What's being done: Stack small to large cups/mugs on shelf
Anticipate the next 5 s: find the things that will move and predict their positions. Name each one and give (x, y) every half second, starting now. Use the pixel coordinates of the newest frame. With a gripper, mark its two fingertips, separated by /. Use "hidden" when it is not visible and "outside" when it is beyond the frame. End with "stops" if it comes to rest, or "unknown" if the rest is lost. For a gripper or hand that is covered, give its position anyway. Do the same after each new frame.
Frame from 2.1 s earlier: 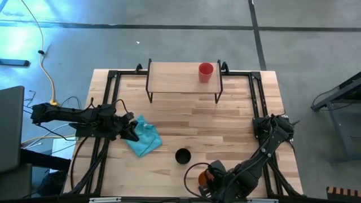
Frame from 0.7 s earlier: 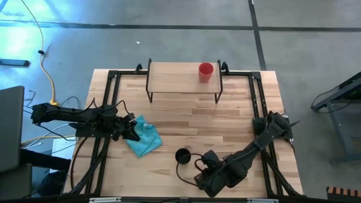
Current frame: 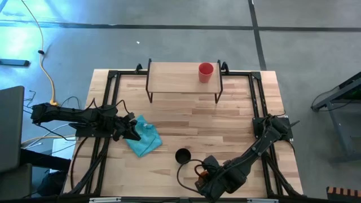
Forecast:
robot's right gripper: (206, 180)/(210, 177) (210, 181)/(214, 179) (210, 184)/(213, 181) (209, 184)/(213, 182) (214, 177)/(218, 174) (213, 174)/(217, 171) (211, 175)/(217, 171) (210, 179)/(216, 175) (210, 178)/(216, 174) (208, 178)/(214, 174) (206, 176)/(212, 172)

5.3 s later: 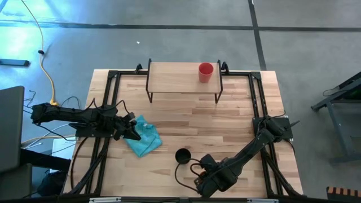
robot's left gripper: (140, 139)/(140, 140) (140, 139)/(140, 140) (140, 137)/(139, 137) (135, 144)/(134, 144) (136, 144)/(135, 145) (136, 145)/(135, 145) (137, 146)/(136, 147) (138, 144)/(137, 144) (141, 143)/(140, 143) (156, 151)/(155, 152) (151, 158)/(150, 159)
robot's right gripper: (206, 177)/(212, 173) (206, 176)/(212, 172) (206, 174)/(212, 171) (203, 172)/(209, 168) (203, 174)/(208, 170) (203, 179)/(209, 175) (203, 179)/(209, 175) (203, 180)/(209, 176) (204, 178)/(210, 173) (198, 167)/(203, 162) (188, 154)/(194, 150)

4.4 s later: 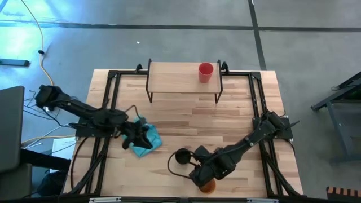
dark gray cup: (183, 156) (183, 156) hidden hidden hidden hidden hidden (181, 145) (182, 121) (183, 97) (184, 82)
robot's left gripper: (153, 148)/(152, 149) (153, 158)/(152, 159) (146, 156)/(145, 157) (140, 152)/(139, 153) (136, 145)/(135, 146) (134, 141)/(133, 143) (134, 141)/(133, 142) (134, 140)/(133, 141) (135, 138)/(134, 139) (138, 132)/(138, 134) (139, 128)/(140, 130)
robot's right gripper: (199, 170)/(204, 165) (189, 155)/(195, 151) (186, 152)/(192, 148) (186, 154)/(192, 150) (185, 154)/(190, 149) (185, 149)/(187, 148) (186, 150)/(186, 150) (186, 141)/(186, 141) (190, 111)/(190, 111) (192, 88)/(192, 88) (189, 73)/(189, 73)

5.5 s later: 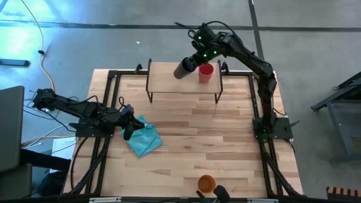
dark gray cup: (184, 68) (188, 69) (187, 66) (185, 67) (185, 76) (187, 93) (187, 110) (187, 120) (187, 121) (186, 123) (184, 117)
robot's right gripper: (192, 63)/(192, 63) (195, 63)/(195, 63) (194, 60)/(194, 60) (192, 60)/(192, 60) (190, 67)/(190, 67) (192, 84)/(192, 84) (190, 101)/(190, 101) (187, 113)/(187, 113) stops

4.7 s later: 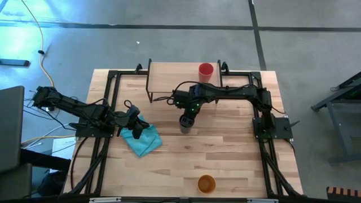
dark gray cup: (186, 123) (183, 113) (181, 96) (179, 78) (183, 74) (187, 69) stops
robot's right gripper: (188, 115)/(188, 115) (188, 108)/(188, 108) (187, 82)/(187, 82) (186, 71)/(186, 71) (192, 60)/(192, 60) (193, 62)/(193, 62) stops

